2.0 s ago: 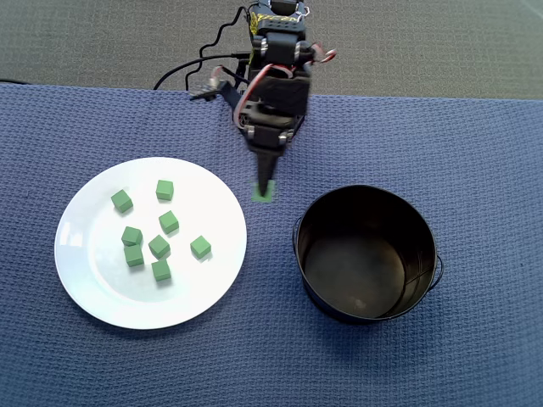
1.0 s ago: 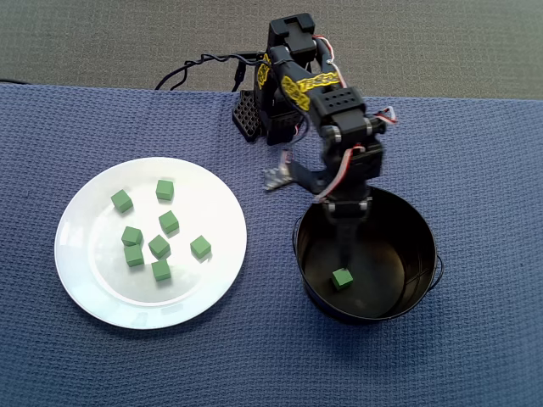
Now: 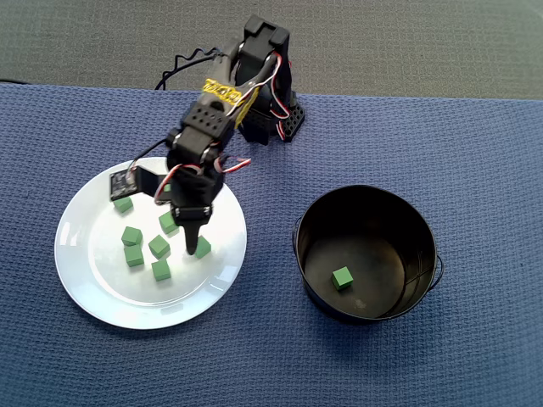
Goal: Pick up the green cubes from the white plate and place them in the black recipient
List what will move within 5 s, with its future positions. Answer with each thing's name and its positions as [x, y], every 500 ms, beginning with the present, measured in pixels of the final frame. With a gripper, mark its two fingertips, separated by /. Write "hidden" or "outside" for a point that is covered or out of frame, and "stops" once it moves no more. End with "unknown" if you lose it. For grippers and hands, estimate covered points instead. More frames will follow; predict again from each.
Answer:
green cube: [342, 278] [342, 278] [342, 278] [342, 278] [342, 278] [342, 278] [342, 278] [341, 279] [338, 280] [330, 282] [322, 284]
green cube: [200, 247] [200, 247] [200, 247] [200, 247] [199, 245] [208, 232] [262, 203] [318, 238] [358, 259] [374, 259] [389, 259]
gripper: [189, 226]/[191, 245] [197, 233]/[209, 253] [201, 229]/[219, 246] [192, 236]/[207, 251] [185, 241]/[188, 244] [196, 233]/[198, 236] [256, 193]/[259, 195] [335, 227]/[337, 229] [344, 235]/[370, 257] [338, 234]/[365, 258] [338, 234]/[364, 258]

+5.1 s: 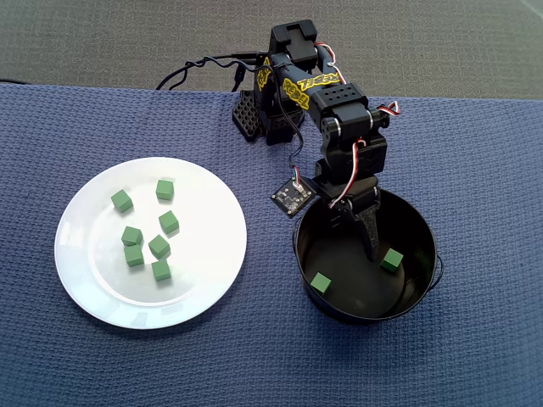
green cube: [165, 190] [165, 190] [165, 190] [165, 190] [165, 190] [165, 190] [165, 190] [165, 190] [175, 187] [261, 201] [336, 234]
gripper: [338, 234]/[364, 258] [323, 225]/[343, 245] [247, 209]/[247, 211] [207, 198]/[205, 204] [211, 185]/[211, 201] [191, 185]/[193, 200] [172, 187]/[171, 199] [165, 187]/[165, 190] [171, 185]/[170, 188] [262, 199]/[262, 201] [340, 239]/[341, 242]

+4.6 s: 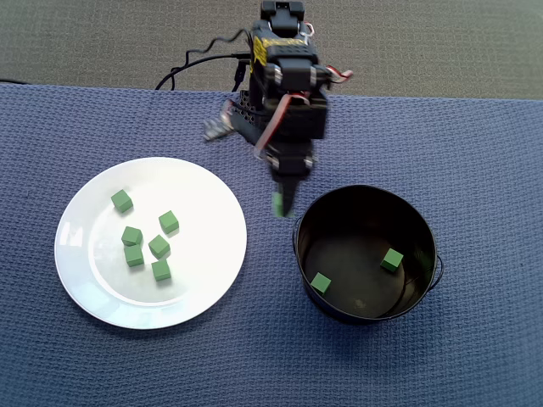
green cube: [283, 204] [350, 242] [351, 270] stops
green cube: [169, 222] [169, 222] [169, 222] [169, 222] [169, 222] [169, 222] [167, 221] [174, 216] [256, 203] [355, 226] [363, 244]
gripper: [283, 205]/[283, 208] [350, 239]/[351, 241] [327, 235]/[346, 270] [215, 191]/[219, 202] [180, 206]/[189, 219] [168, 210]/[181, 227] [161, 215]/[169, 227] [162, 219]/[163, 222] [234, 197]/[234, 199] [353, 230]/[354, 232] [345, 233]/[368, 262]

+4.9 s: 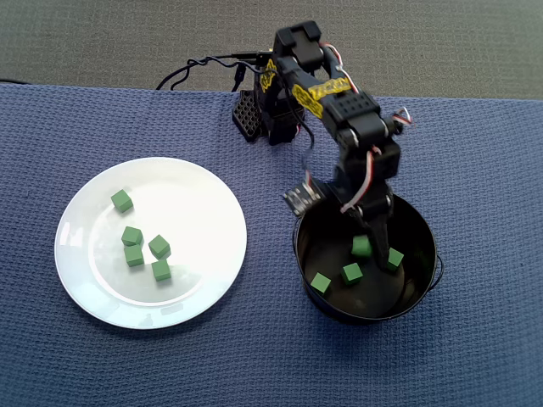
green cube: [361, 246] [367, 235] stops
green cube: [122, 201] [122, 201] [122, 201] [122, 201] [122, 201] [122, 201] [124, 200] [153, 199] [266, 216] [351, 239] [366, 247]
gripper: [355, 238]/[377, 266] [239, 210]/[243, 221] [172, 197]/[170, 205] [144, 187]/[132, 192] [140, 191]/[120, 200] [141, 197]/[123, 206] [138, 197]/[127, 203] [146, 196]/[143, 198] [263, 209]/[262, 211] [354, 239]/[355, 242] [323, 219]/[331, 238]

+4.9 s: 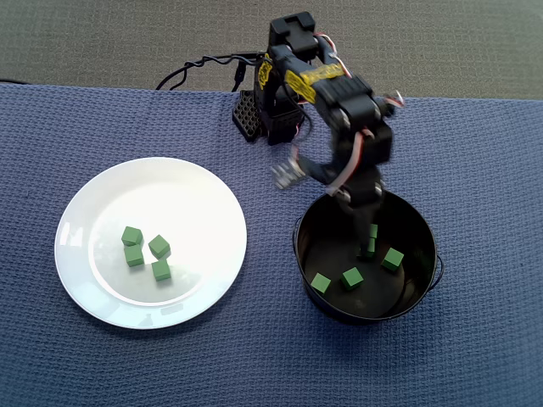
green cube: [159, 247] [159, 247] [159, 247] [159, 247] [163, 244] [172, 239] [204, 225] [288, 200] [349, 244] [343, 273] [338, 303]
gripper: [347, 228]/[359, 251] [201, 208]/[197, 222] [169, 220]/[157, 230] [169, 228]/[153, 243] [168, 236]/[153, 251] [170, 236]/[167, 239] [196, 224]/[194, 226] [293, 192]/[293, 194] [351, 247]/[353, 250] [324, 231]/[329, 254] [205, 223]/[205, 248]

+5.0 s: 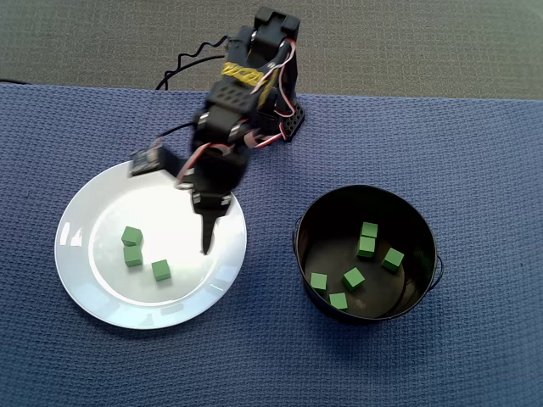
green cube: [353, 279] [353, 279] [353, 279] [353, 279] [353, 279] [353, 279] [353, 279] [353, 279] [350, 281] [345, 285] [343, 287]
green cube: [161, 270] [161, 270] [161, 265] [161, 260] [163, 259] [163, 260] [233, 254] [320, 247] [361, 251] [371, 262] [375, 266]
gripper: [205, 223]/[205, 248] [167, 243]/[175, 270] [152, 257]/[155, 272] [149, 261]/[149, 264] [153, 260]/[155, 279] [163, 256]/[164, 263] [182, 242]/[182, 245] [321, 225]/[323, 227] [363, 242]/[378, 265] [206, 223]/[195, 242] [138, 207]/[118, 212]

